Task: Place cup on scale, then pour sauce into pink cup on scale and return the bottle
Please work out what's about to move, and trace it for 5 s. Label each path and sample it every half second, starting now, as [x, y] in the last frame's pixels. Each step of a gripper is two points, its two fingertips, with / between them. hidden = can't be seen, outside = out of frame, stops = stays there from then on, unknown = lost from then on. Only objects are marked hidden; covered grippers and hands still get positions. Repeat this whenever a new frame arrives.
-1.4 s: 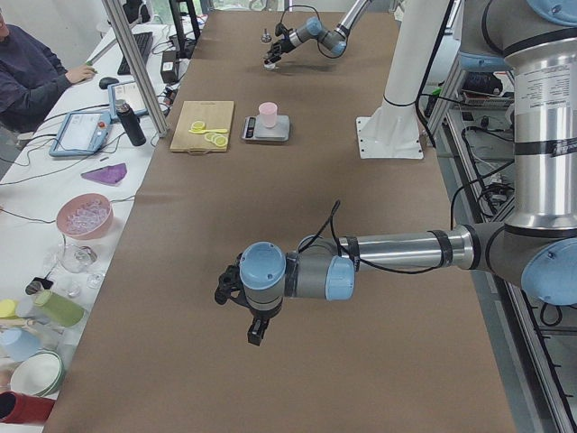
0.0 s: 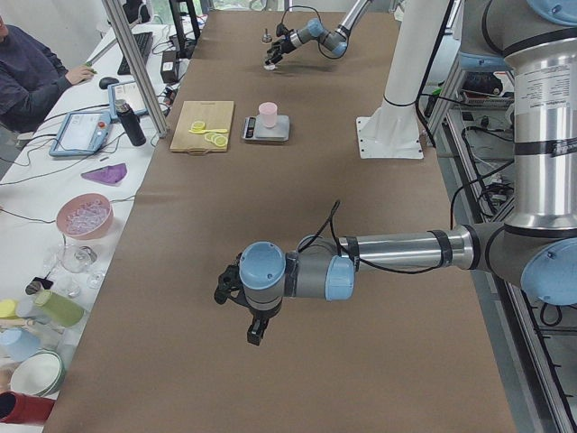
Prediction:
robot's left gripper: [259, 336]/[272, 303] [259, 335]/[272, 303] [259, 335]/[272, 303] [259, 335]/[272, 303] [259, 335]/[272, 302] [259, 335]/[273, 302] [260, 335]/[273, 303] [259, 335]/[272, 303] [260, 339]/[273, 306] [264, 348]/[276, 314] [268, 354]/[279, 320]
robot's right gripper: [267, 67]/[268, 57] [274, 65]/[274, 56] [285, 60]/[285, 52] [292, 53]/[292, 44] [284, 40]/[283, 31] [269, 28]/[268, 19] [261, 20]/[260, 11] [269, 19]/[270, 12] [290, 20]/[291, 12] stops

